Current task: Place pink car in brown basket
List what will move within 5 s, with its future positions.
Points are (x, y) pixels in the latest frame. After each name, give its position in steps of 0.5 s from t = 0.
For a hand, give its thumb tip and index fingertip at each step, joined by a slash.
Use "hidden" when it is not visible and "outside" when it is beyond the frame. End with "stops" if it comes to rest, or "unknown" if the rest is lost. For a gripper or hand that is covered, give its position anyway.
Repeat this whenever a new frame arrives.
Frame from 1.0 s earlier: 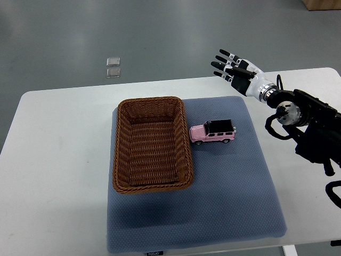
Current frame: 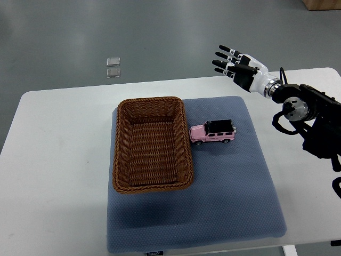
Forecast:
pink toy car: (213, 132) (213, 132) (213, 132) (213, 132) (213, 132) (213, 132) (214, 130) (206, 102) (173, 105) (141, 130) (148, 141)
black and white robot hand: (228, 68)/(220, 47) (223, 73)/(224, 49) (222, 119)/(207, 86) (220, 127)/(205, 97) (218, 135)/(203, 109) (216, 141)/(202, 118) (217, 138)/(205, 118) (212, 110)/(198, 90) (182, 112)/(164, 93) (151, 136)/(131, 115) (154, 145)/(132, 126)

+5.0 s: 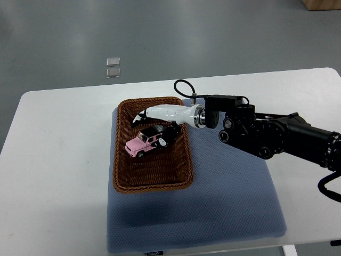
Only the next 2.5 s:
black and white robot hand: (154, 145)/(132, 126) (166, 126)/(151, 90) (202, 105)/(187, 79) (237, 84)/(223, 68) (252, 80)/(237, 67) (253, 87)/(235, 71)

